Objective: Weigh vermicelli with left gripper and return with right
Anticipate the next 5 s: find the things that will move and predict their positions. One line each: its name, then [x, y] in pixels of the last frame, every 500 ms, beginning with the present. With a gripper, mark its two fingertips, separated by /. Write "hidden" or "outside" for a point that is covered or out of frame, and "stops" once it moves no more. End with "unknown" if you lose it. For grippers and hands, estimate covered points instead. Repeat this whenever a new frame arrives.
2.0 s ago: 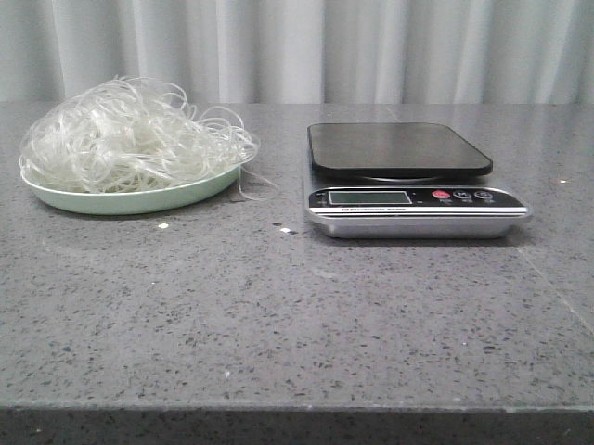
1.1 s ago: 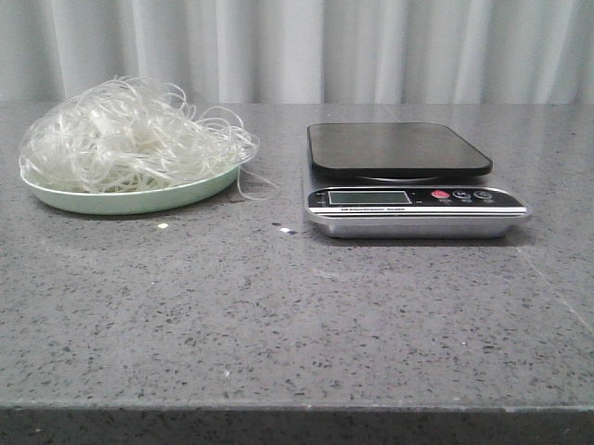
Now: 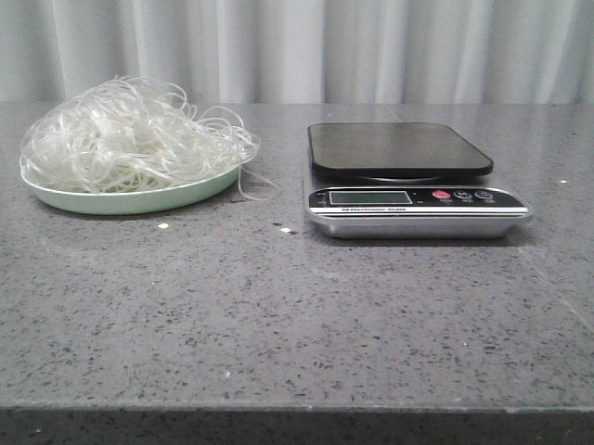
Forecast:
white vermicelli bundle: [135, 139] [135, 139] [135, 139] [135, 139] [135, 142] [134, 137] [259, 7] [349, 68] [407, 114] stops
left gripper: outside outside [23, 19]/[111, 16] [49, 104]/[133, 104] [48, 143]/[143, 156] [77, 124]/[126, 135] outside outside [344, 78]/[388, 83] [311, 51]/[370, 50] [282, 27]/[355, 21]

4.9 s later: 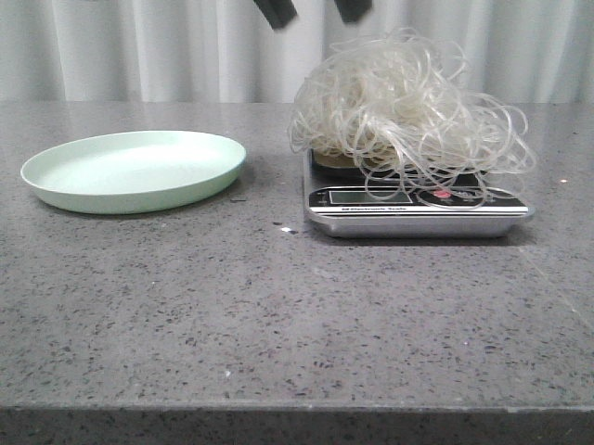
white vermicelli bundle: [408, 111] [408, 111] [408, 111] [408, 111] [408, 111] [408, 111] [409, 112] [413, 112] [425, 105] [437, 98] hidden
right gripper: outside outside outside outside outside outside outside [353, 75]/[426, 62] [366, 71]/[426, 59] [380, 66]/[425, 57] outside

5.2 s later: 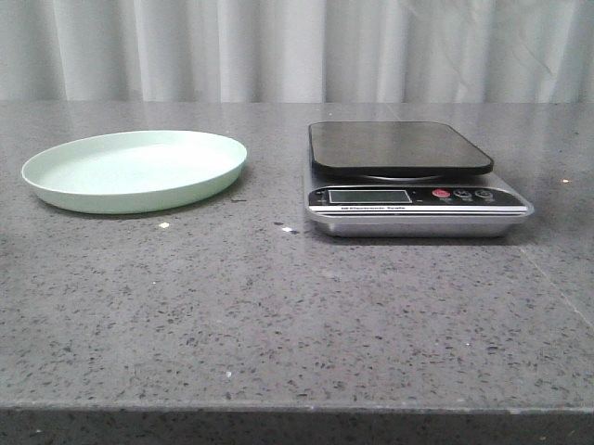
white vermicelli bundle: hidden [237, 9] [152, 134] stops
right gripper: outside outside [107, 115]/[144, 105] [110, 81]/[154, 73] [113, 47]/[165, 40] [116, 19]/[174, 14] outside outside outside outside outside

